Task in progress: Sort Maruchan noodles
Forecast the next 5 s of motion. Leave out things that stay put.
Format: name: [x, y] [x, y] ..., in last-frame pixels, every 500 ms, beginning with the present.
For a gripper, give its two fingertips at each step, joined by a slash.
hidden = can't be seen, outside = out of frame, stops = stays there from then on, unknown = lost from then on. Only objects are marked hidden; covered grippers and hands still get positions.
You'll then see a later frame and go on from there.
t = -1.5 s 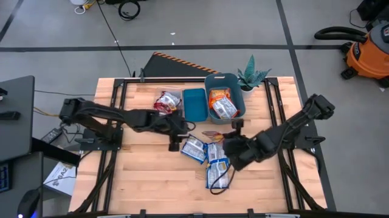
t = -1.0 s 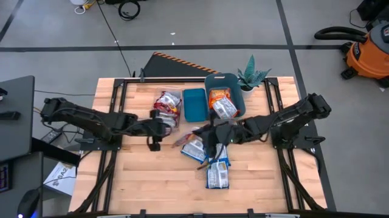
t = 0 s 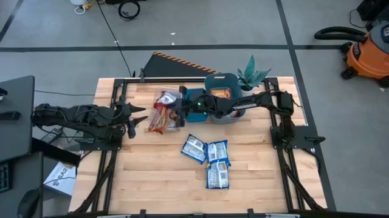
red Maruchan noodle packet: [160, 119] [164, 117] [167, 116] [170, 113] [169, 113] [166, 112] stops
blue noodle packet: [194, 149] [194, 149] [194, 149] [194, 149] [194, 149] [194, 149] [194, 149] [194, 149] [195, 149] [195, 149] [198, 133]
robot's left gripper: [146, 109]/[149, 116] [147, 114]/[150, 120] [155, 117]/[157, 123] [161, 113]/[164, 119] [168, 121]/[170, 127] [163, 116]/[166, 122] [177, 124]/[178, 131] [188, 139]/[188, 146] [199, 143]/[198, 150] [198, 146]/[197, 147] [197, 128]/[197, 129]
robot's right gripper: [164, 107]/[164, 107] [174, 104]/[175, 102] [180, 117]/[180, 113] [181, 115]/[181, 111] [183, 106]/[183, 101] [192, 120]/[191, 115] [209, 130]/[209, 125] [218, 139]/[219, 134] [221, 145]/[222, 141] [222, 144]/[224, 140] [223, 144]/[225, 139]

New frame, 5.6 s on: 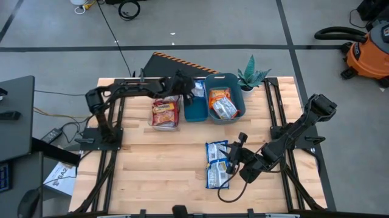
blue noodle packet: [195, 88] [194, 95] stops
blue noodle packet: [218, 154] [218, 154] [218, 154] [218, 154] [218, 154] [217, 153] [216, 148] [203, 125] [196, 103] stops
robot's left gripper: [194, 88]/[194, 89] [194, 89]/[195, 95] [205, 127]/[204, 134] [209, 134]/[209, 141] [214, 139]/[214, 145] [212, 139]/[212, 145] [213, 140]/[213, 140] [202, 123]/[202, 123] [195, 100]/[195, 101] [191, 96]/[191, 97] [192, 103]/[192, 105]
robot's right gripper: [220, 149]/[221, 145] [220, 149]/[222, 144] [228, 150]/[229, 145] [232, 143]/[233, 139] [229, 143]/[230, 139] [228, 149]/[229, 145] [229, 149]/[230, 145] [229, 146]/[230, 142] [227, 141]/[229, 137] [226, 143]/[227, 139] [225, 146]/[226, 142]

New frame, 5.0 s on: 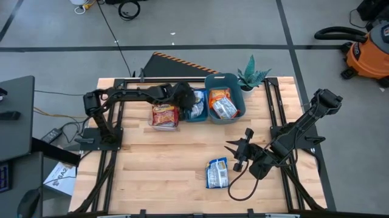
blue noodle packet: [217, 174] [217, 174] [217, 174] [217, 174] [216, 171] [215, 166] [214, 161] [208, 160] [201, 159] stops
robot's left gripper: [193, 104]/[193, 106] [192, 98]/[193, 105] [203, 149]/[202, 155] [208, 160]/[207, 167] [209, 162]/[209, 168] [209, 165]/[209, 167] [208, 156]/[208, 156] [200, 132]/[200, 132] [194, 147]/[193, 152] [192, 164]/[189, 171] [190, 164]/[188, 170]

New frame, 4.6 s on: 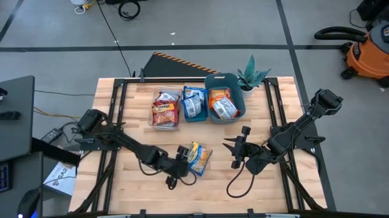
blue noodle packet: [199, 159] [199, 159] [199, 158] [200, 152] [202, 128] [198, 111] [195, 108] [196, 103] [197, 102] [197, 107] [198, 109]
robot's left gripper: [191, 165]/[188, 172] [189, 164]/[187, 169] [190, 164]/[189, 165] [194, 154]/[194, 154] [199, 119]/[199, 119] [195, 98]/[195, 98] [189, 110]/[189, 111] [193, 97]/[193, 97] [189, 98]/[189, 98] [190, 105]/[192, 110] [185, 104]/[186, 110]
robot's right gripper: [223, 143]/[224, 139] [222, 141]/[224, 137] [222, 142]/[223, 138] [222, 142]/[223, 138] [221, 141]/[223, 137] [221, 141]/[222, 137] [221, 142]/[222, 138] [220, 142]/[222, 138] [220, 142]/[222, 138] [220, 142]/[222, 138] [228, 137]/[229, 134]

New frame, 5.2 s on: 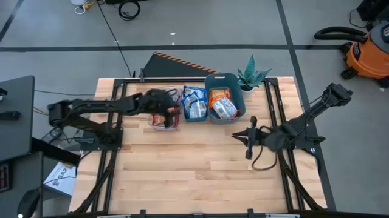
robot's left gripper: [180, 106]/[182, 113] [170, 115]/[170, 121] [160, 114]/[161, 120] [152, 115]/[153, 120] [151, 119]/[151, 124] stops
robot's right gripper: [231, 136]/[232, 134] [239, 126]/[239, 126] [249, 117]/[249, 117] [248, 115]/[248, 115] [244, 119]/[244, 118] stops

